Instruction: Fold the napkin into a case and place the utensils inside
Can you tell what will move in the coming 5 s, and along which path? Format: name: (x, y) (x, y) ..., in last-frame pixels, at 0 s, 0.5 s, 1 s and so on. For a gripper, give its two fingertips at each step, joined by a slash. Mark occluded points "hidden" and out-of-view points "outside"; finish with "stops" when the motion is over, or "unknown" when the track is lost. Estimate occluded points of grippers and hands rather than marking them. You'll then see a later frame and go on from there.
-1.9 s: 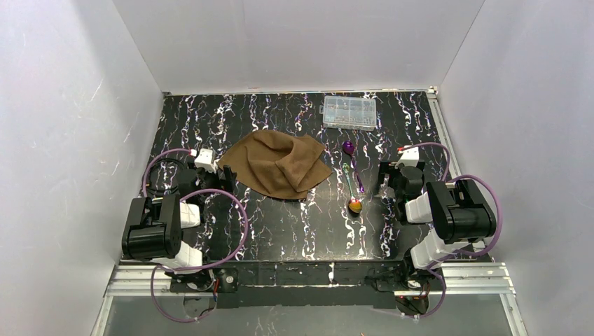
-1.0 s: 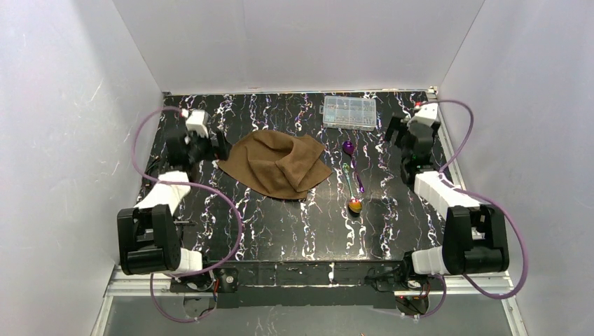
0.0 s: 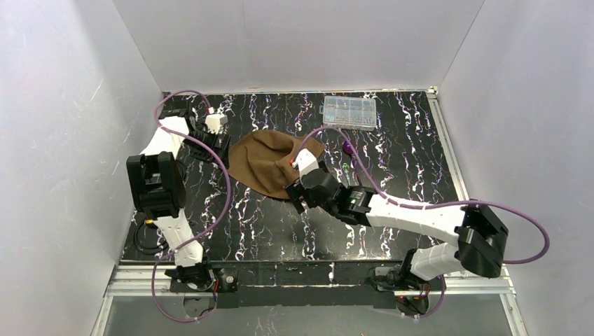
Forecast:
brown cloth napkin: (277, 163) (277, 163) (277, 163) (277, 163) (277, 163) (279, 161) (281, 160) (283, 159) (287, 157) (289, 152) (277, 155)
left gripper: (224, 169)/(227, 155) (222, 169)/(226, 160) (222, 169)/(226, 162) (221, 166)/(225, 161) (224, 170)/(227, 166) (234, 175)/(237, 171) (245, 175)/(246, 171) (245, 177)/(246, 173) (248, 169)/(249, 165) (246, 143)/(247, 138) (239, 116)/(242, 112)
right gripper: (300, 213)/(291, 191) (293, 218)/(281, 197) (286, 224)/(272, 203) (285, 211)/(276, 198) (286, 202)/(280, 195) (291, 186)/(288, 182) (302, 169)/(298, 165) (307, 165)/(305, 161) (316, 160)/(313, 155) (322, 152)/(319, 147) (330, 171)/(324, 151)

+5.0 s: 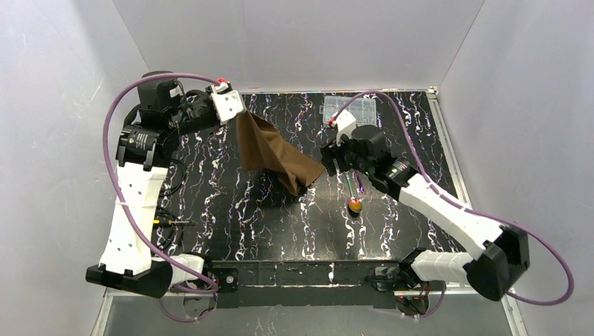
brown cloth napkin: (275, 156) (270, 166) (269, 163) (269, 162) (267, 159) (269, 157) (259, 168) (263, 174) (263, 180) (266, 177) (269, 176)
left gripper: (239, 115)/(241, 111) (231, 133)/(234, 129) (231, 125)/(234, 122) (231, 125)/(234, 122) (229, 124)/(232, 120) (206, 85)/(209, 81) (194, 96)/(197, 92) (179, 120)/(182, 117) (184, 136)/(187, 133) (212, 123)/(216, 119) (219, 130)/(222, 126)
right gripper: (331, 174)/(324, 152) (317, 233)/(308, 211) (297, 230)/(289, 208) (290, 210)/(284, 193) (294, 189)/(291, 183) (316, 155)/(314, 151) (325, 180)/(325, 174) (333, 177)/(334, 172) (328, 165)/(329, 160) (326, 145)/(324, 141) (331, 144)/(328, 139)

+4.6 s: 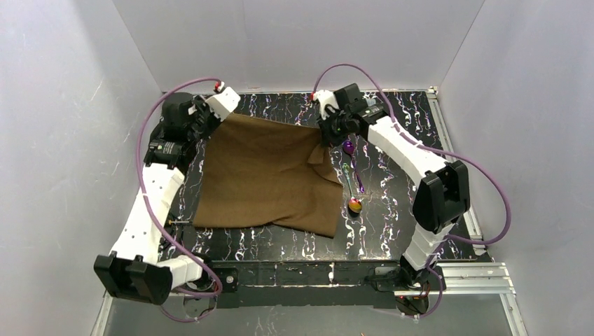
purple spoon: (353, 163) (355, 163) (357, 163) (359, 163) (362, 163) (364, 163) stops
left gripper: (220, 119)/(224, 115) (218, 134)/(222, 130) (216, 149)/(220, 144) (215, 164)/(218, 159) (213, 179)/(216, 174) (211, 193)/(214, 188) (209, 205)/(212, 200) (205, 196)/(208, 193) (198, 183)/(201, 179) stops
right gripper: (326, 140)/(323, 136) (333, 146)/(330, 140) (340, 152)/(337, 144) (348, 157)/(344, 148) (355, 163)/(351, 152) (362, 169)/(358, 156) (362, 179)/(356, 164) (320, 215)/(312, 192) (300, 243)/(294, 231) (300, 232)/(295, 224) (301, 222)/(297, 217)

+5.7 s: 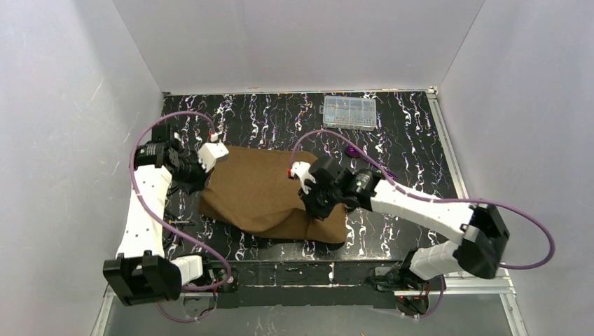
brown cloth napkin: (270, 194) (271, 185) (272, 182) (272, 182) (272, 182) (271, 181) (270, 180) stops
left gripper: (202, 188)/(205, 185) (213, 158)/(216, 155) (223, 158)/(236, 141) (224, 165)/(240, 147) (231, 182)/(247, 168) (231, 181)/(246, 169) (230, 180)/(246, 170) (230, 180)/(246, 170) (229, 180)/(245, 170) stops
right gripper: (312, 216)/(308, 212) (311, 186)/(307, 181) (309, 172)/(325, 164) (329, 163)/(340, 161) (328, 182)/(344, 181) (326, 170)/(338, 162) (330, 171)/(341, 167) (328, 173)/(344, 180) (321, 167)/(338, 180) (312, 165)/(327, 175) (301, 164)/(315, 168)

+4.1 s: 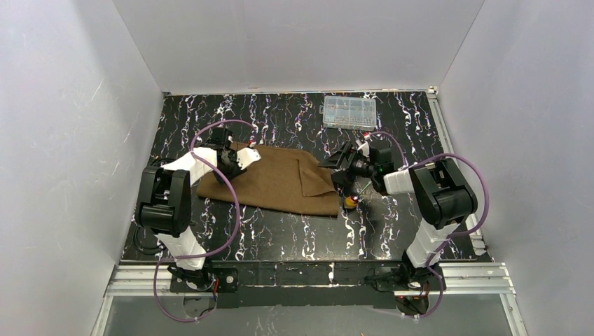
left gripper: (229, 180)/(245, 170) (227, 181)/(244, 170) (225, 183)/(243, 170) (224, 183)/(243, 170) (222, 182)/(242, 169) (220, 177)/(237, 163) (216, 167)/(229, 151) (213, 160)/(222, 143) (213, 166)/(222, 147) (212, 170)/(223, 150) (211, 161)/(221, 143)
right gripper: (319, 165)/(336, 180) (309, 165)/(324, 173) (298, 164)/(312, 167) (306, 169)/(313, 164) (318, 175)/(319, 161) (317, 183)/(312, 166) (306, 192)/(295, 177) (296, 200)/(282, 186) (297, 196)/(285, 185) (298, 191)/(290, 183) (307, 179)/(300, 171)

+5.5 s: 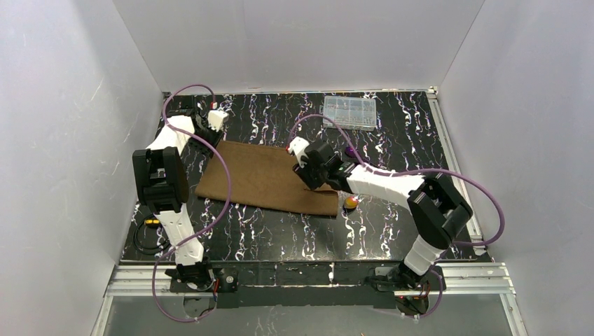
right gripper: (309, 188)/(296, 171) (305, 186)/(296, 174) (303, 184)/(296, 176) (310, 180)/(303, 169) (316, 178)/(308, 165) (302, 197)/(292, 186) (299, 187)/(293, 181) (306, 179)/(301, 174) (312, 163)/(308, 158) (316, 155)/(313, 150) (317, 156)/(314, 150)

